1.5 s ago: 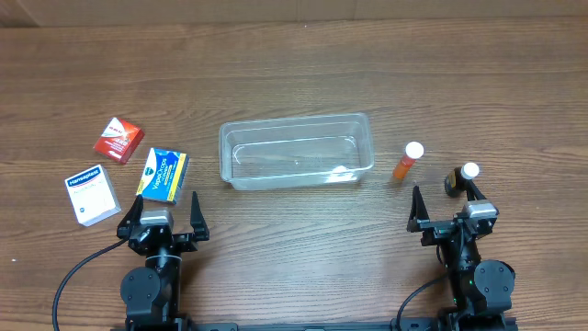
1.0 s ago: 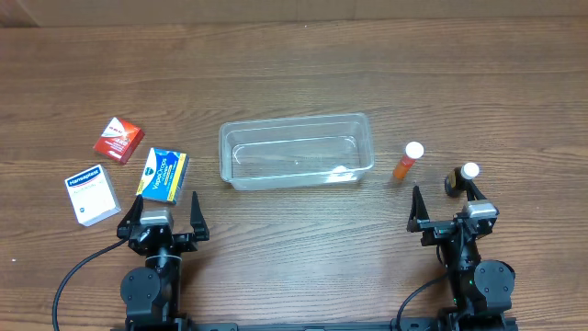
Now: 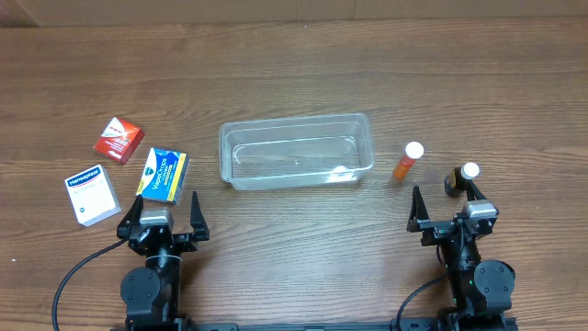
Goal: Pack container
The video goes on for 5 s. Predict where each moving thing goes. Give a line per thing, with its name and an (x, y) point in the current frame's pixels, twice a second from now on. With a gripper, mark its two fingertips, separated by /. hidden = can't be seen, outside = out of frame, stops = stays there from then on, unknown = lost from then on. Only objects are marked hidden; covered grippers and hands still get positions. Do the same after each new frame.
white Hansaplast box: (93, 195) (93, 195) (93, 195) (93, 195) (93, 195) (93, 195) (94, 194) (94, 194) (95, 193) (97, 194) (103, 164)
robot's left gripper: (143, 197)/(193, 193) (110, 192)/(171, 186) (31, 188)/(98, 160) (11, 216)/(60, 183) (45, 211)/(83, 181) (64, 204)/(107, 181) (73, 209)/(112, 186) (80, 213)/(118, 190) (81, 206)/(114, 187) (85, 206)/(114, 189) (65, 172)/(98, 156)

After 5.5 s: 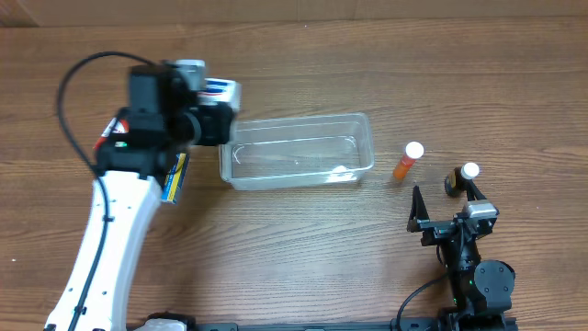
white Hansaplast box: (219, 107) (267, 141) (254, 149) (247, 148) (250, 154) stops
robot's left gripper: (199, 111)/(234, 112) (248, 142)/(281, 140) (232, 150)/(265, 144) (225, 150)/(259, 143) (228, 153)/(263, 147) (225, 139)/(271, 132) (126, 118)/(180, 107) (59, 124)/(112, 126) (91, 128)/(132, 141) (104, 132)/(142, 145) (108, 134)/(139, 145)

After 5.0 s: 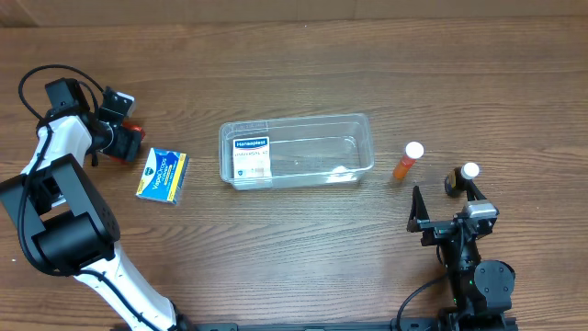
red medicine box: (121, 142) (118, 141) (118, 141) (118, 141) (118, 141) (119, 141) (109, 123) (192, 121) (299, 133) (290, 155) (291, 156)
robot's left gripper: (108, 134)/(139, 145) (95, 119)/(128, 125) (87, 115)/(129, 119) (98, 128)/(139, 131) (104, 143)/(142, 143) (108, 144)/(136, 143) (99, 128)/(127, 126) (189, 78)/(217, 84) (284, 126)/(313, 134) (278, 156)/(305, 156) (278, 159)/(304, 157)

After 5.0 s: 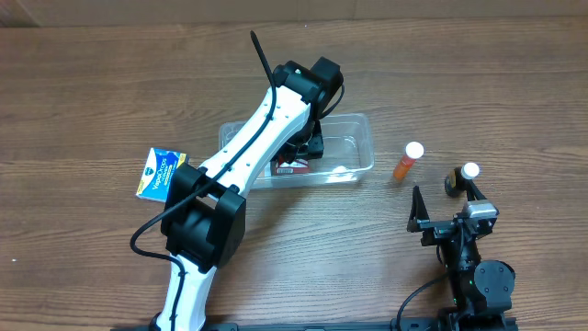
blue VapoDrops box: (163, 175) (163, 175) (163, 175) (163, 175) (163, 175) (163, 175) (163, 175) (164, 175) (163, 159) (160, 131) (313, 114)
robot's left gripper: (278, 159)/(304, 157) (266, 159)/(301, 155) (261, 144)/(307, 138) (101, 174)/(162, 159) (116, 177)/(162, 168) (143, 170)/(183, 171) (142, 170)/(183, 174) (143, 176)/(184, 176) (147, 180)/(180, 180) (133, 148)/(169, 148) (284, 80)/(312, 108)

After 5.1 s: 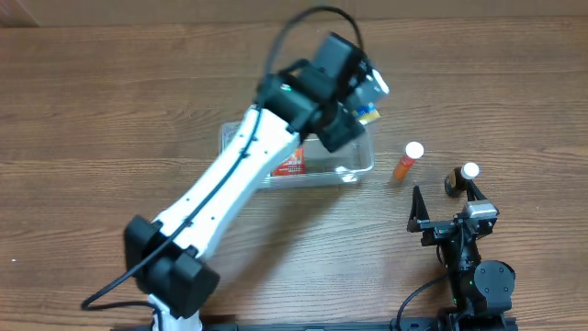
blue VapoDrops box: (352, 111) (339, 143) (333, 152) (330, 158) stops
orange tube with white cap: (408, 161) (408, 161) (408, 161) (408, 161) (408, 161) (408, 161) (408, 161) (408, 161) (408, 161) (402, 157) (392, 147)
robot's left gripper: (322, 94)/(344, 126) (318, 116)/(327, 149) (324, 135)/(330, 166) (332, 107)/(342, 149) (310, 99)/(310, 99) (208, 116)/(208, 116) (145, 139)/(203, 157) (150, 138)/(207, 157) stops
robot's right gripper: (416, 188)/(467, 183) (416, 188)/(467, 183) (416, 188)/(467, 183) (416, 188)/(467, 183) (416, 188)/(467, 183) (416, 188)/(467, 183) (417, 187)/(466, 184) (414, 190)/(452, 192) (390, 173)/(430, 167) (392, 162)/(428, 163) (402, 159)/(405, 159)

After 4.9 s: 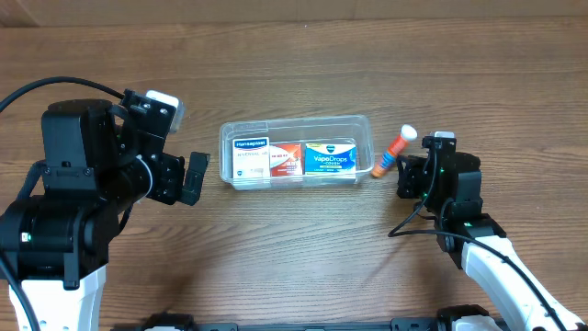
orange tube with white cap: (394, 151) (381, 132) (381, 132) (381, 132) (385, 139) (389, 137) (392, 130) hidden hidden hidden (263, 174)
robot's right gripper: (400, 159)/(407, 159) (396, 127)/(424, 130) (380, 108)/(405, 119) (378, 123)/(403, 133) (381, 130)/(401, 137) (387, 131)/(396, 135) (413, 69)/(423, 72) (292, 120)/(297, 111) (258, 138)/(259, 128) (255, 144)/(257, 120) (295, 113)/(311, 89)

